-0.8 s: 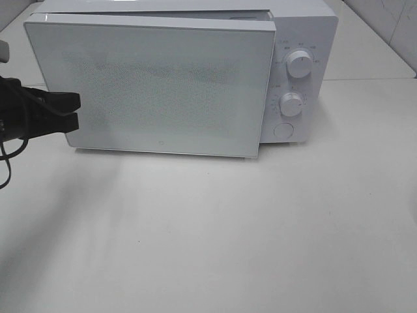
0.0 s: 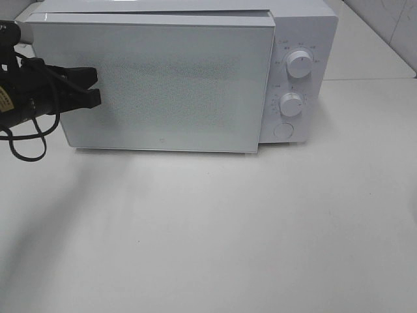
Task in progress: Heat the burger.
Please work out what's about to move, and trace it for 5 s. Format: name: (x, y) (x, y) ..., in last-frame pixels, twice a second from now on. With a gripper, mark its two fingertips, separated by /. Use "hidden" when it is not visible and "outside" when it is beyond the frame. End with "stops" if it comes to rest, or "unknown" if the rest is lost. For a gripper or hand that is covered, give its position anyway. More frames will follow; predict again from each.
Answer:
black robot gripper: (100, 97)/(96, 75) (115, 100)/(108, 73) (146, 109)/(142, 78) (187, 104)/(178, 69) (220, 84)/(207, 50) (237, 56)/(213, 27) (250, 106)/(218, 70) (223, 142)/(208, 104) (152, 158)/(148, 113) (68, 153)/(62, 104) outside

